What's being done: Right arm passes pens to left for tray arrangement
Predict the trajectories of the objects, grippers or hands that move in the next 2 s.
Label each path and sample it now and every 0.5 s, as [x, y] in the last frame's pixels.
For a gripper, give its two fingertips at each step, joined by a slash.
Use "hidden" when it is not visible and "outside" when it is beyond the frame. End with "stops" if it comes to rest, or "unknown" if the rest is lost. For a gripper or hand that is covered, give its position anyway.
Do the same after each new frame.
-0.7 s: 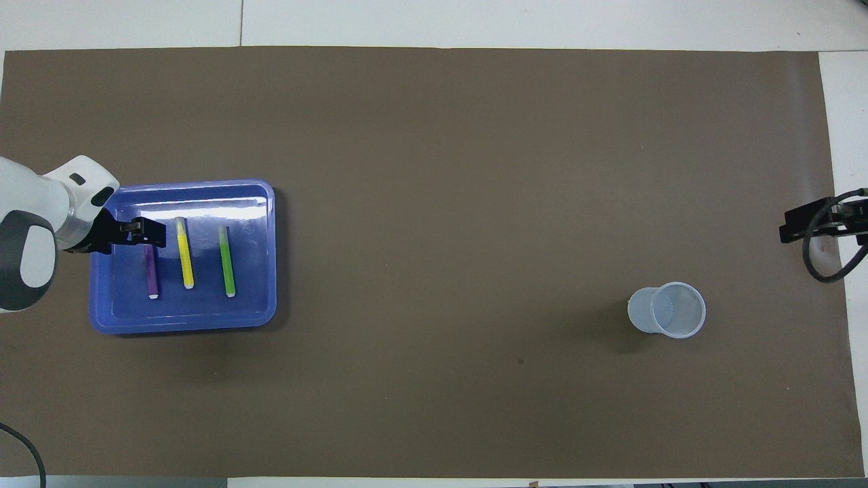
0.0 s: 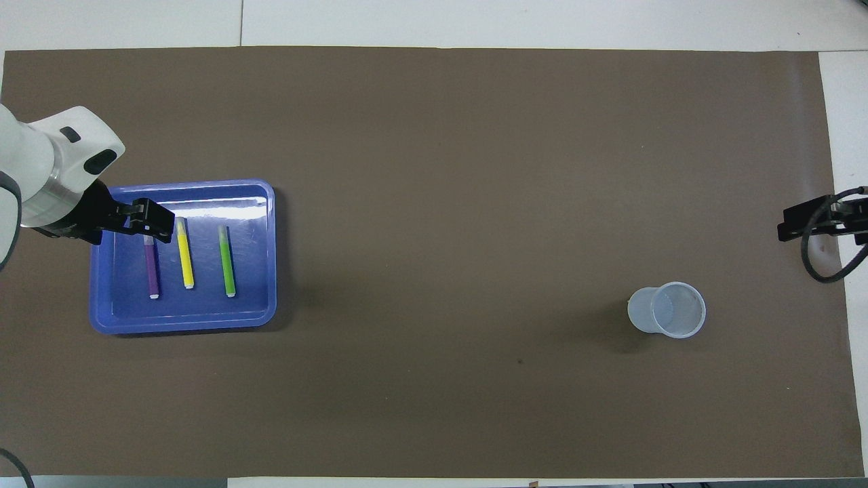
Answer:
robot's left gripper: [166, 239]/[100, 241] [145, 258]/[68, 263] [162, 256]/[88, 260] [162, 250]/[87, 256] [162, 247]/[88, 254]

